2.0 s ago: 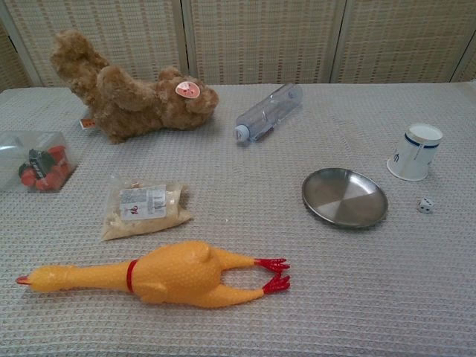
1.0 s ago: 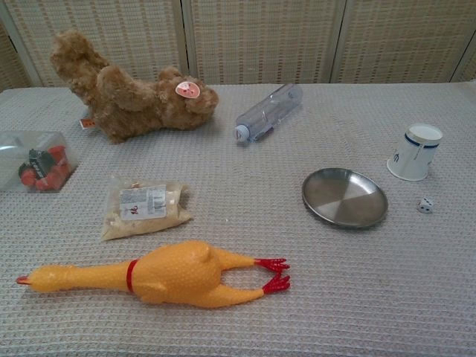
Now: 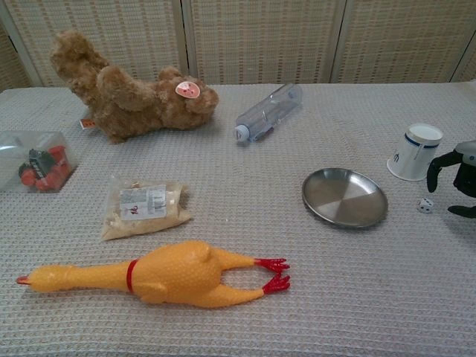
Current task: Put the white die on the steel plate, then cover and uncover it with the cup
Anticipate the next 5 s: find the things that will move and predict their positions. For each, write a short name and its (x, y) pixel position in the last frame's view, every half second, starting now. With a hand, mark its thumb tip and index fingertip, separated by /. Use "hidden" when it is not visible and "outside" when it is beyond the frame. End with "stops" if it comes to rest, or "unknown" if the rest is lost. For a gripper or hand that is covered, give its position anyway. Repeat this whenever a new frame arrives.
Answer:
small white die: (425, 205) (425, 205) (426, 205) (426, 205) (423, 203) (427, 206) (402, 201) (369, 195) (358, 199) stops
black and silver robot hand: (449, 209)/(431, 190) (437, 213)/(424, 197) (428, 212)/(418, 198) (427, 209)/(424, 199) (434, 211)/(422, 196) (434, 213)/(425, 200) (407, 209)/(399, 194) (378, 192)/(367, 175) (377, 173)/(360, 148) (400, 153)/(376, 109) (413, 150)/(393, 106)

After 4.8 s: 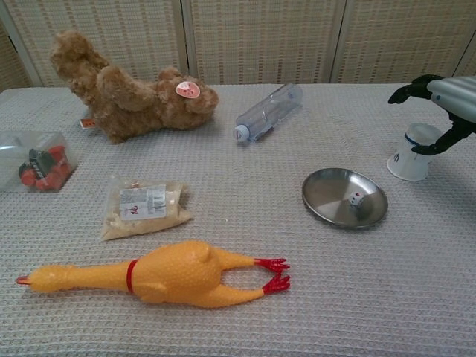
white paper cup with blue stripe: (414, 152) (412, 149) (399, 149) (356, 166) (348, 181) (341, 184) (337, 188) (339, 187) (342, 182) (346, 176) (348, 173)
black and silver robot hand: (413, 150)/(390, 102) (414, 150)/(398, 111) (405, 152)/(394, 120) (365, 170)/(349, 135) (353, 186)/(337, 154) (343, 190)/(329, 159) (339, 194)/(325, 164) (341, 193)/(327, 164) (344, 190)/(330, 160) (347, 185)/(333, 155) (350, 182)/(336, 152)

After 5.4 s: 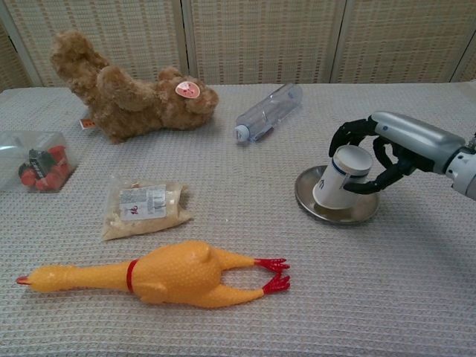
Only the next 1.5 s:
white paper cup with blue stripe: (342, 178) (382, 159) (448, 180) (447, 185)
black and silver robot hand: (345, 187)/(331, 155) (384, 173)/(369, 138) (448, 190)/(436, 157) (470, 199)/(443, 121)

